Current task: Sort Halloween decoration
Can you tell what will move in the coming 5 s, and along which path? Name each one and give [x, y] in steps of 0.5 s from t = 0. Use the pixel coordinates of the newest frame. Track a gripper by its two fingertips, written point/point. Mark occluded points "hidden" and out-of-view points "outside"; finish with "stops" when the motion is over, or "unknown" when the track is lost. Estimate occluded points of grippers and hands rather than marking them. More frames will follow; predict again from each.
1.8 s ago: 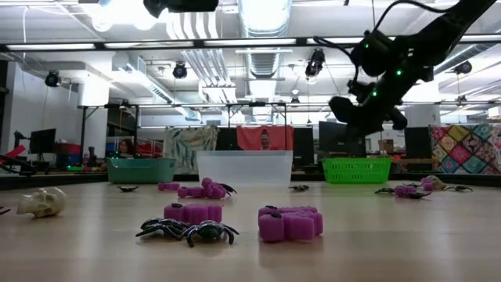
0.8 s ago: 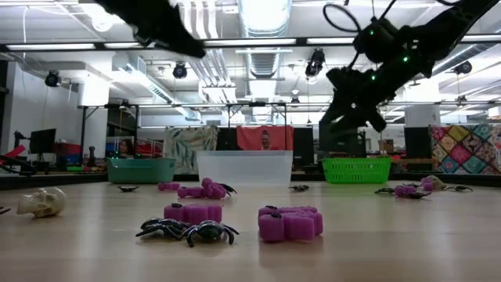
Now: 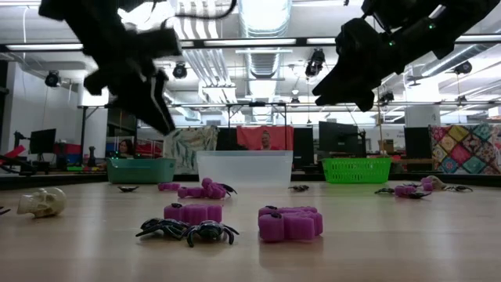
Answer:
purple cat-shaped toy: [168, 186] [168, 186] [168, 186] [172, 181] [176, 175] [179, 170] [218, 99] [246, 110] hidden hidden hidden
robot's left gripper: [171, 133]/[166, 137] [172, 168]/[169, 172] [167, 176]/[164, 181] [170, 183]/[168, 187] [168, 186]/[166, 189] [178, 167]/[178, 167] [220, 96]/[220, 96] [243, 112]/[243, 112] [238, 151]/[238, 151] [237, 153]/[238, 153] [240, 130]/[242, 129]

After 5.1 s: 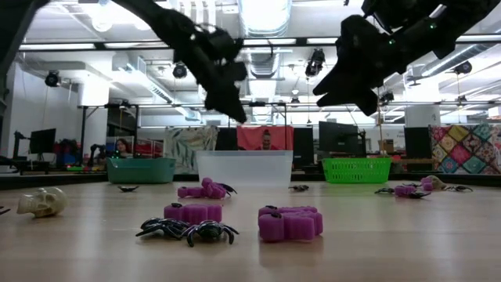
robot's left gripper: [243, 117]/[245, 116] [231, 76]/[231, 71] [228, 53]/[227, 46] [238, 53]/[237, 46] [238, 54]/[237, 47] [239, 60]/[238, 54] [237, 57]/[235, 50] [248, 72]/[248, 66] [288, 146]/[290, 144] [283, 146]/[285, 145] [265, 111]/[267, 109]
robot's right gripper: [314, 94]/[316, 103] [320, 84]/[324, 98] [325, 119]/[330, 129] [297, 168]/[297, 168] [293, 179]/[293, 179] [298, 185]/[298, 185] [297, 146]/[297, 146] [335, 135]/[335, 135] [335, 164]/[335, 164] [313, 179]/[313, 179] [301, 166]/[302, 165]

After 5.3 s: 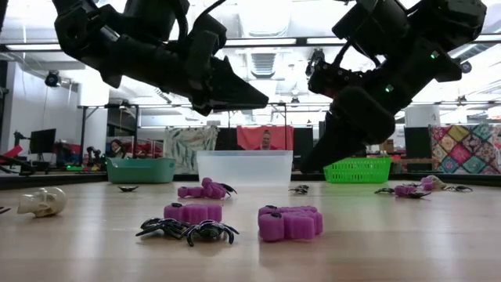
robot's left gripper: [264, 104]/[266, 102] [262, 84]/[263, 81] [250, 71]/[251, 67] [250, 71]/[251, 67] [248, 85]/[249, 82] [281, 141]/[284, 139] [289, 169]/[291, 169] [287, 183]/[290, 184] [284, 189]/[287, 191] [280, 176]/[282, 178] [282, 165]/[282, 170]
robot's right gripper: [301, 173]/[302, 171] [301, 194]/[303, 190] [295, 178]/[297, 175] [292, 191]/[295, 188] [292, 189]/[295, 187] [318, 150]/[321, 154] [310, 167]/[318, 175] [312, 181]/[312, 180] [307, 204]/[307, 200] [299, 190]/[300, 187] [317, 183]/[317, 181]

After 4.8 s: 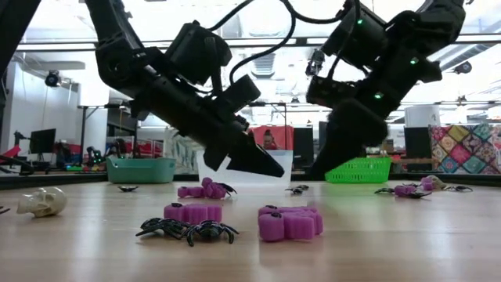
robot's left gripper: [279, 170]/[280, 173] [286, 156]/[287, 164] [290, 172]/[291, 181] [287, 177]/[287, 186] [291, 185]/[291, 194] [290, 189]/[290, 193] [290, 188]/[290, 188] [293, 166]/[293, 166] [288, 158]/[288, 158] [251, 108]/[251, 108] [241, 84]/[241, 84]
robot's right gripper: [311, 179]/[311, 177] [312, 180]/[312, 179] [310, 179]/[310, 178] [309, 180]/[309, 180] [309, 197]/[310, 196] [309, 198]/[310, 197] [311, 192]/[311, 191] [315, 167]/[315, 167] [297, 174]/[297, 172] [284, 186]/[287, 184] [279, 193]/[280, 192]

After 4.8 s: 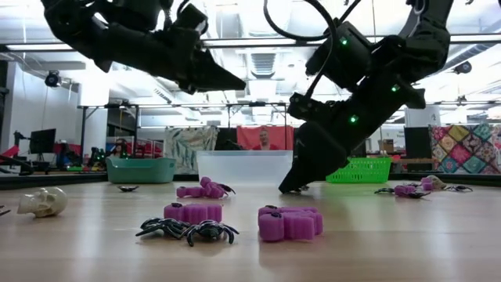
black plastic spider: [291, 190] [291, 190] [290, 190] [290, 190] [290, 190] [289, 190] [281, 189] [275, 189] stops
robot's left gripper: [244, 85]/[244, 85] [238, 79]/[238, 79] [226, 44]/[226, 44] [222, 79]/[222, 79] [237, 104]/[237, 104] [250, 114]/[251, 110] [250, 112]/[252, 106] [251, 111]/[253, 105] [252, 110]/[254, 104] [258, 116]/[260, 111] [256, 99]/[258, 95]
robot's right gripper: [281, 192]/[284, 190] [279, 187]/[280, 187] [297, 143]/[298, 143] [366, 106]/[366, 106] [340, 134]/[340, 134] [306, 172]/[304, 171] [285, 192]/[284, 187] [286, 191]/[285, 189] [284, 186]/[284, 186] [274, 165]/[274, 165] [272, 175]/[273, 171]

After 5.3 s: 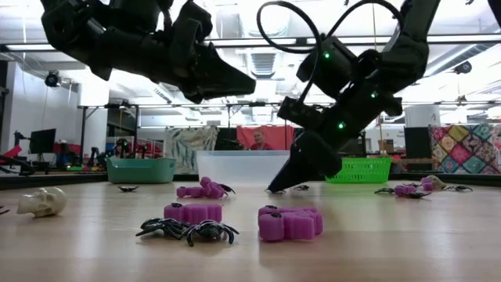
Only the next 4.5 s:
robot's left gripper: [252, 89]/[253, 86] [252, 75]/[253, 72] [246, 49]/[247, 44] [245, 47]/[245, 42] [244, 45]/[244, 37] [240, 56]/[239, 46] [242, 55]/[241, 44] stops
robot's right gripper: [271, 193]/[273, 188] [272, 195]/[273, 193] [270, 184]/[270, 184] [269, 155]/[269, 156] [318, 132]/[318, 134] [303, 140]/[302, 140] [277, 171]/[279, 170] [280, 197]/[285, 193] [276, 196]/[279, 195] [274, 182]/[275, 182]

